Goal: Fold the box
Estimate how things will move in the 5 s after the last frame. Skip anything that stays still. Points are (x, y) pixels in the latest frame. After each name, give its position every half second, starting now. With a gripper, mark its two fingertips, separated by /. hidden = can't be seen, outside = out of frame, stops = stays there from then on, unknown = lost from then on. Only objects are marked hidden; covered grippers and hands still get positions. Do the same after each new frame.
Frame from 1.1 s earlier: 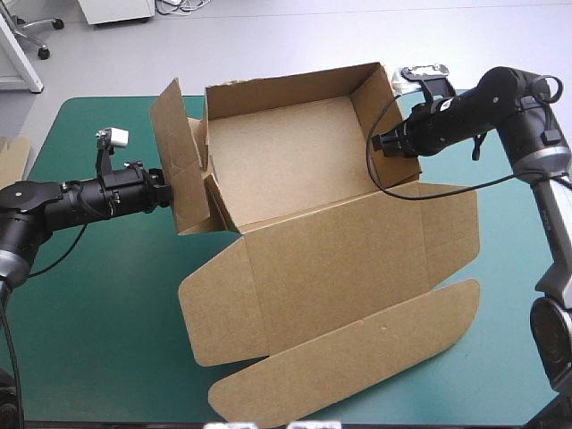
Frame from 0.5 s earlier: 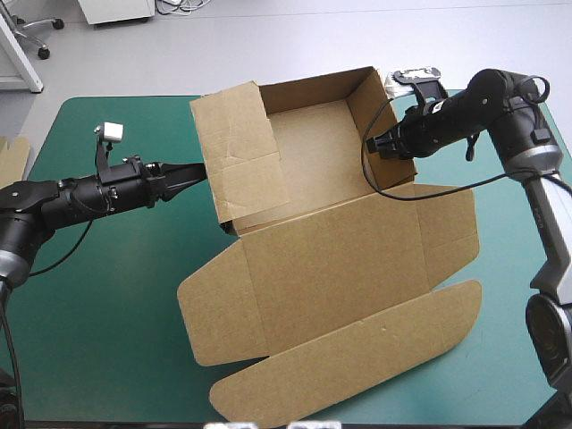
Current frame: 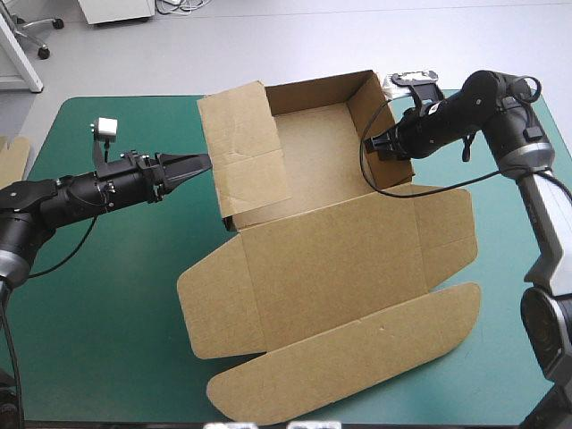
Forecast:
brown cardboard box: (323, 246) (312, 244) (308, 244) (303, 247) (301, 253) (299, 258) (293, 260) (289, 260) (293, 257) (297, 254) (303, 274)
left gripper: (212, 159)/(212, 164) (216, 155)/(217, 161) (229, 162)/(230, 168) (228, 169)/(228, 175) (226, 177)/(226, 183) (223, 185)/(223, 190) (213, 185)/(213, 191) (204, 185)/(204, 190) (204, 179)/(204, 185) (204, 174)/(204, 179) (211, 191)/(209, 196)
right gripper: (375, 147)/(380, 150) (363, 150)/(368, 154) (358, 154)/(362, 157) (351, 157)/(355, 161) (344, 162)/(349, 165) (338, 167)/(342, 170) (333, 168)/(337, 171) (330, 168)/(335, 171) (339, 166)/(343, 169) (347, 163)/(351, 166) (356, 185)/(361, 187)

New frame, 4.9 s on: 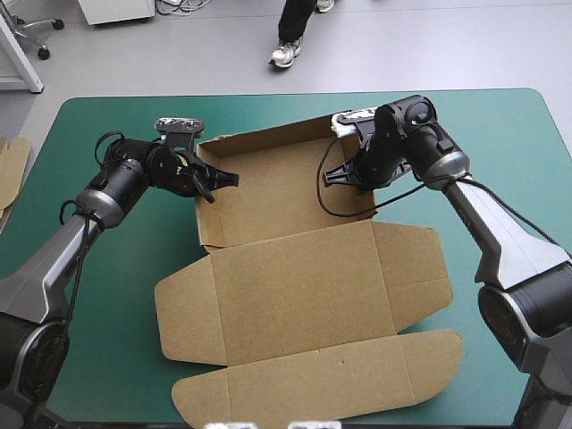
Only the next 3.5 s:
brown cardboard box: (304, 273) (298, 281) (296, 291) (295, 292) (294, 294) (294, 295) (293, 294) (297, 285)
left gripper: (212, 190)/(210, 195) (207, 196)/(205, 201) (212, 204)/(210, 208) (214, 205)/(212, 209) (216, 207)/(214, 211) (217, 207)/(214, 211) (226, 208)/(223, 212) (229, 188)/(225, 191)
right gripper: (357, 183)/(361, 185) (353, 196)/(358, 197) (356, 209)/(360, 211) (355, 212)/(360, 213) (355, 214)/(359, 216) (354, 215)/(358, 216) (343, 215)/(348, 216) (341, 192)/(346, 193)

